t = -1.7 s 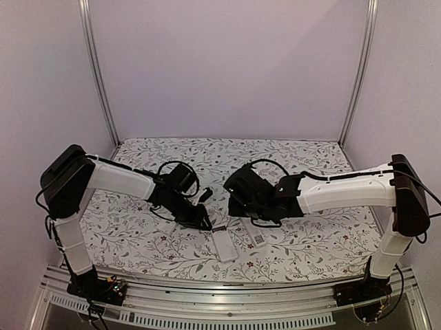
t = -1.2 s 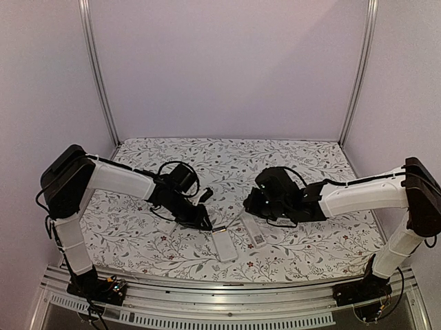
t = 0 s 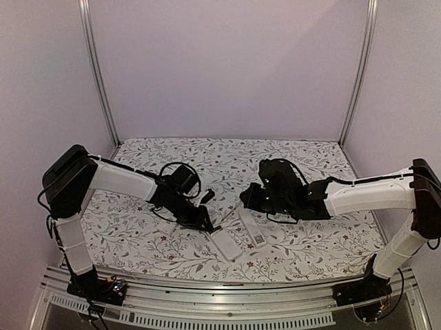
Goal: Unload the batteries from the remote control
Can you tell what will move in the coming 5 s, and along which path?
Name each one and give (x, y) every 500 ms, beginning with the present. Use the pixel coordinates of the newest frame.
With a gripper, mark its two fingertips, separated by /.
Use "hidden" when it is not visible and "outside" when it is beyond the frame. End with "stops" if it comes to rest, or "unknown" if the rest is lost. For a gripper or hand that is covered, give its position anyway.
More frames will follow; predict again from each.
clear-handled screwdriver: (232, 210) (232, 213) (232, 215) (231, 216) (230, 217) (230, 217) (233, 218) (236, 218) (235, 217) (235, 216) (241, 218)
robot's right gripper: (241, 197)/(244, 198) (241, 202)/(244, 203) (240, 202)/(243, 203) (239, 204)/(242, 205) (235, 203)/(238, 203) (237, 203)/(240, 203) (238, 203)/(242, 204) (245, 207)/(247, 208) (243, 205)/(246, 207) (248, 203)/(251, 205) (253, 207)/(256, 209)

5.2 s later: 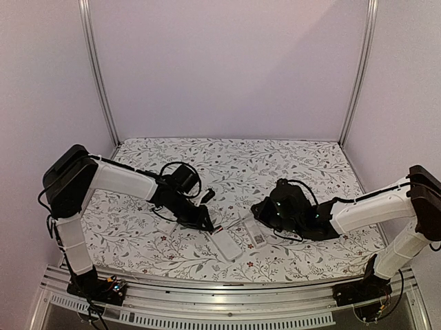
clear-handled screwdriver: (240, 219) (238, 219) (237, 219) (235, 220) (231, 218) (228, 216) (225, 218) (218, 220) (222, 220) (237, 219) (237, 220)
robot's left gripper: (209, 229)/(212, 230) (209, 229)/(212, 230) (209, 229)/(212, 230) (209, 229)/(212, 230) (210, 229)/(212, 230) (203, 223)/(207, 223) (194, 205)/(200, 205) (192, 202)/(198, 201) (193, 202)/(199, 201) (199, 209)/(205, 208) (199, 208)/(205, 208)
robot's right gripper: (253, 208)/(255, 210) (250, 208)/(252, 209) (248, 208)/(251, 210) (245, 210)/(248, 211) (243, 207)/(245, 208) (238, 207)/(241, 209) (234, 207)/(236, 209) (225, 210)/(227, 211) (224, 211)/(227, 212) (249, 207)/(251, 208) (248, 210)/(250, 212)

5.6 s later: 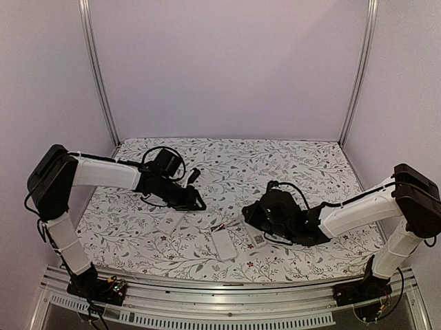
white remote control: (223, 242) (224, 241) (226, 236) (225, 235) (225, 234) (225, 234) (225, 235) (225, 236) (225, 235) stops
black battery: (217, 227) (216, 228) (210, 228) (208, 229) stops
copper-tipped battery: (218, 228) (217, 229) (212, 229) (210, 230) stops
clear-handled screwdriver: (234, 221) (229, 219) (224, 220) (221, 225) (224, 226) (226, 223) (224, 224) (226, 221) (226, 218) (222, 223) (218, 228)
robot's left gripper: (199, 209)/(205, 208) (199, 209)/(205, 208) (199, 209)/(205, 208) (199, 209)/(205, 208) (199, 209)/(205, 208) (201, 212)/(207, 211) (206, 226)/(211, 226) (208, 225)/(210, 225) (196, 211)/(201, 211) (192, 205)/(197, 204) (192, 204)/(197, 204)
robot's right gripper: (243, 210)/(246, 212) (236, 210)/(239, 211) (232, 211)/(235, 213) (229, 217)/(231, 218) (234, 210)/(237, 212) (237, 213)/(239, 215) (234, 214)/(236, 216) (237, 211)/(239, 213) (236, 208)/(238, 210) (228, 211)/(231, 212) (228, 219)/(230, 220)

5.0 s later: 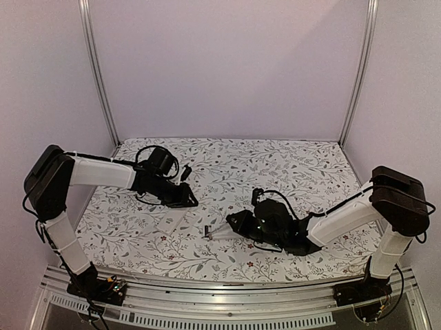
black battery: (206, 231) (206, 232) (206, 232) (206, 232) (207, 235) (207, 236) (207, 239) (207, 240) (200, 247) (194, 254) (185, 263)
clear-handled screwdriver: (218, 228) (218, 231) (227, 222) (225, 222) (224, 222) (224, 224) (225, 227) (224, 228) (222, 228) (220, 229) (218, 230)
robot's left gripper: (192, 204)/(197, 204) (192, 205)/(197, 204) (197, 209)/(203, 208) (202, 223)/(206, 223) (204, 227)/(205, 227) (204, 228)/(205, 228) (204, 227)/(208, 227) (207, 227)/(211, 227) (210, 228)/(213, 228) stops
robot's right gripper: (228, 218)/(230, 220) (229, 222)/(231, 223) (237, 213)/(240, 214) (234, 211)/(237, 212) (230, 213)/(233, 214) (233, 216)/(235, 217) (231, 219)/(233, 221) stops

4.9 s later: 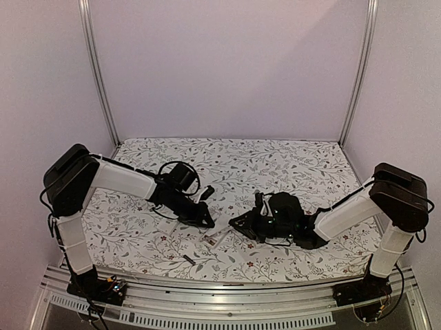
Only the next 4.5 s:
black battery: (189, 260) (177, 271) stops
copper-tipped battery: (209, 240) (209, 240) (209, 239) (194, 244) (172, 248) (154, 250) (144, 251) (141, 251) stops
clear-handled screwdriver: (218, 230) (223, 223) (224, 228) (218, 227) (215, 226) (221, 222) (238, 209) (248, 205) (255, 204) (262, 203)
robot's left gripper: (211, 226)/(213, 226) (212, 226)/(214, 226) (212, 225)/(214, 225) (212, 225)/(214, 225) (212, 225)/(214, 225) (210, 225)/(215, 226) (197, 189)/(210, 191) (158, 182)/(174, 180) (164, 200)/(180, 198) (167, 203)/(184, 203)
robot's right gripper: (230, 223)/(232, 225) (236, 214)/(238, 216) (237, 221)/(239, 223) (228, 219)/(230, 220) (224, 217)/(226, 218) (231, 212)/(233, 214) (248, 200)/(250, 201) (271, 185)/(273, 186) (276, 195)/(278, 196) (276, 194)/(278, 195)

